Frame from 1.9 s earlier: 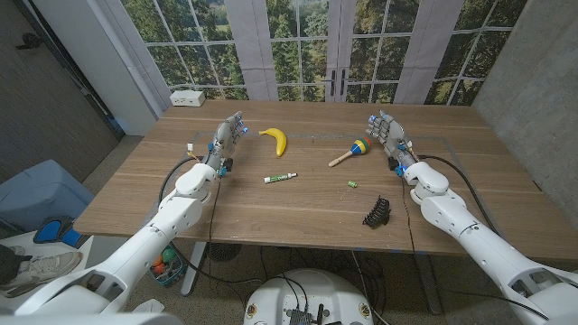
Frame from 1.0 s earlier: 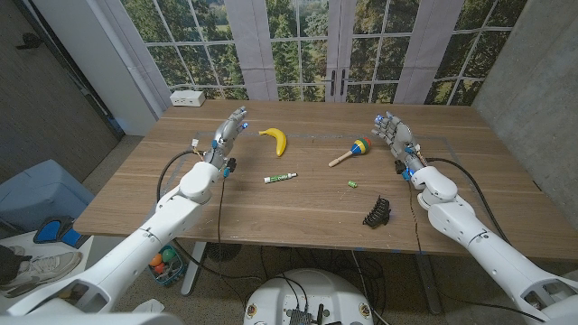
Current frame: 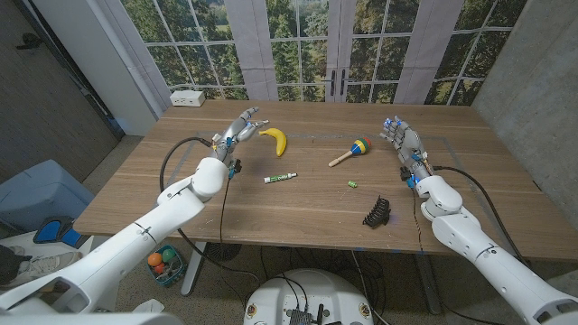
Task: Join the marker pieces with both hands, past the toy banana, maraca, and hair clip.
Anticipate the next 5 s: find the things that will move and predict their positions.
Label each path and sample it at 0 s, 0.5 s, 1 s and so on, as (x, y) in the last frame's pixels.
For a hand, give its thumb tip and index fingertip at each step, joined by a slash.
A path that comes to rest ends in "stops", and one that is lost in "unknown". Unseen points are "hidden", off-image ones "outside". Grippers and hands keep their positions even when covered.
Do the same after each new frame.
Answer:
left robot hand: (268, 122)/(257, 108) (277, 128)/(265, 111) (282, 135)/(271, 115) (282, 143)/(276, 121) (281, 152)/(279, 131) (279, 159)/(279, 140) (279, 166)/(280, 149) (280, 171)/(283, 157) (281, 174)/(283, 162) (281, 180)/(283, 168) (280, 182)/(283, 172)
right robot hand: (387, 122)/(396, 117) (392, 124)/(402, 120) (396, 128)/(407, 123) (400, 129)/(410, 125) (402, 130)/(413, 127) (403, 132)/(414, 129) (405, 133)/(416, 131) (407, 135)/(418, 132) (409, 137)/(420, 133) stops

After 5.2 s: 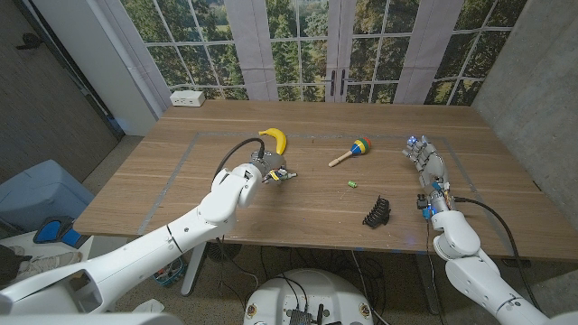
green and white marker: (280, 178) (280, 176) (279, 173) (277, 171) (275, 170) (273, 165) (272, 156) (270, 152) (268, 149) (266, 146) (267, 144)
left robot hand: (280, 182)/(283, 172) (279, 179)/(283, 174) (277, 177)/(281, 170) (275, 175)/(280, 168) (273, 174)/(277, 166) (270, 169)/(274, 161) (270, 160)/(273, 151) (268, 156)/(272, 148) (266, 153)/(270, 145) (265, 150)/(268, 142) (265, 149)/(268, 140)
right robot hand: (411, 140)/(424, 136) (411, 141)/(422, 137) (411, 140)/(421, 136) (411, 141)/(420, 137) (408, 141)/(414, 137) (401, 145)/(404, 141) (393, 152)/(397, 148) (386, 161)/(392, 155) (377, 164)/(384, 157) (368, 169)/(376, 160) (360, 174)/(368, 163)

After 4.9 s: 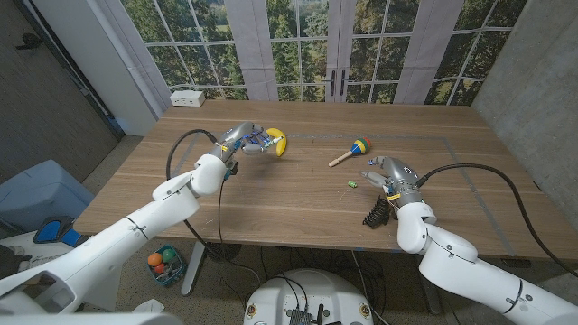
green and white marker: (266, 144) (267, 143) (267, 141) (268, 140) (268, 139) (268, 139) (268, 140) (271, 142) (273, 142) (275, 142) (278, 140)
green marker cap: (352, 184) (352, 184) (352, 184) (352, 184) (352, 184) (353, 182) (354, 179) (357, 168) (356, 158) (354, 150) (350, 145)
left robot hand: (265, 149)/(268, 140) (266, 148)/(268, 138) (266, 146)/(268, 136) (266, 146)/(269, 135) (266, 145)/(269, 135) (267, 146)/(269, 135) (267, 146)/(270, 135) (269, 147)/(272, 137) (271, 147)/(275, 137) (273, 146)/(277, 137) (276, 146)/(280, 137)
right robot hand: (361, 173)/(369, 162) (356, 179)/(363, 167) (352, 183)/(360, 172) (352, 186)/(357, 178) (351, 187)/(355, 181) (352, 185)/(356, 180) (353, 182)/(357, 177) (357, 172)/(360, 167) (357, 162)/(360, 156) (356, 154)/(357, 147) (352, 149)/(353, 142)

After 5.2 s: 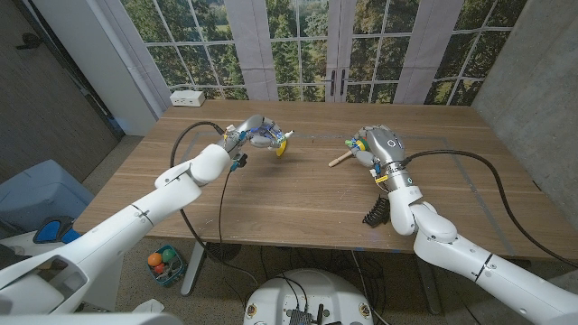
green and white marker: (279, 140) (281, 140) (284, 139) (287, 139) (290, 140) (294, 140) (297, 140) (300, 140) stops
green marker cap: (349, 143) (344, 138) (339, 134) (334, 131) (329, 131) (325, 131) (322, 132) (319, 132) stops
left robot hand: (277, 145)/(281, 136) (280, 145)/(283, 136) (283, 144)/(285, 135) (285, 143)/(288, 135) (288, 143)/(292, 135) (291, 143)/(295, 135) (294, 143)/(298, 135) (296, 143)/(300, 136) stops
right robot hand: (350, 147)/(351, 140) (346, 143)/(346, 135) (341, 138)/(342, 131) (336, 135)/(336, 128) (331, 135)/(331, 127) (328, 135)/(328, 128) (324, 136)/(324, 129) (322, 136)/(322, 129) (319, 135)/(320, 128) stops

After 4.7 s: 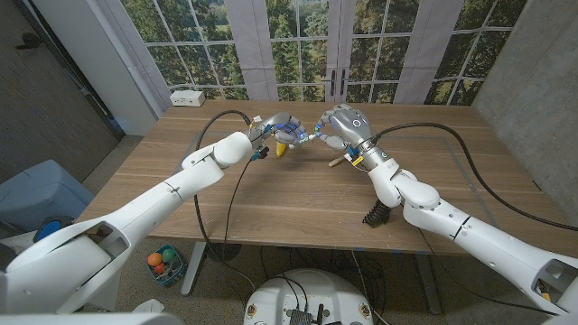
green and white marker: (302, 141) (302, 138) (303, 136) (304, 133) (304, 130) (305, 129) (306, 128) stops
green marker cap: (317, 134) (316, 134) (321, 133) (321, 128) (320, 123) (320, 120) stops
left robot hand: (298, 144)/(303, 136) (298, 141)/(303, 135) (299, 138)/(303, 131) (299, 135)/(303, 128) (299, 133)/(303, 125) (300, 132)/(304, 123) (301, 132)/(305, 123) stops
right robot hand: (319, 136)/(317, 129) (319, 136)/(316, 130) (323, 135)/(322, 129) (324, 131)/(324, 124) (322, 126)/(323, 119) (323, 124)/(324, 116) (324, 120)/(326, 113) stops

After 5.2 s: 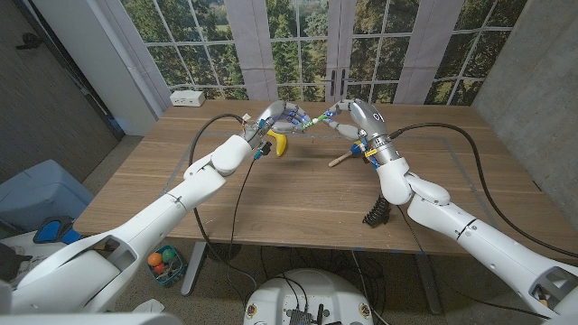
green and white marker: (307, 125) (307, 123) (308, 121) (307, 119) (308, 121) (314, 123) stops
left robot hand: (302, 128)/(306, 119) (303, 127)/(306, 117) (303, 125)/(307, 116) (303, 124)/(306, 115) (304, 125)/(308, 116) (310, 128)/(314, 119) (314, 130)/(317, 120) stops
right robot hand: (325, 120)/(328, 114) (324, 119)/(326, 112) (321, 122)/(325, 103) (320, 117)/(325, 99) (325, 102)/(324, 96) (327, 93)/(321, 89) (322, 87)/(316, 84) (318, 84)/(310, 82) (314, 85)/(307, 82) stops

